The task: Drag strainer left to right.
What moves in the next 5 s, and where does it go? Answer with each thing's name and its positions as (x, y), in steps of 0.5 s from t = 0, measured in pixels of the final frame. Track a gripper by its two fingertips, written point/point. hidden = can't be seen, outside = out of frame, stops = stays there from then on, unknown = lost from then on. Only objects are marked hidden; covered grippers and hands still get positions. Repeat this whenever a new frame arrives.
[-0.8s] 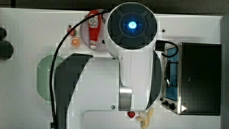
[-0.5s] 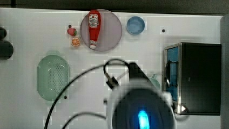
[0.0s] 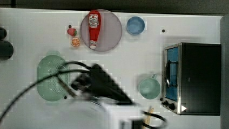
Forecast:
green oval strainer: (53, 78) (53, 78) (53, 78) (53, 78) (54, 78) (57, 79) (59, 80) (74, 78) (92, 77) (109, 75) (117, 76)
gripper: (111, 105)/(90, 82) (60, 95)/(47, 79) (41, 99)/(34, 82) (44, 94)/(42, 78) (65, 89)/(65, 75) (67, 87)/(68, 73) (71, 90)/(72, 76) (84, 86)/(86, 72) (102, 83)/(103, 69) (118, 84)/(119, 70) (125, 84)/(127, 70)

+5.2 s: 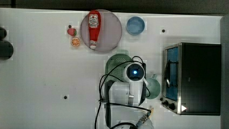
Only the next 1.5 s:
gripper: (129, 85)/(130, 70) (130, 84)/(127, 69) (130, 83)/(120, 67) (138, 98)/(123, 75)

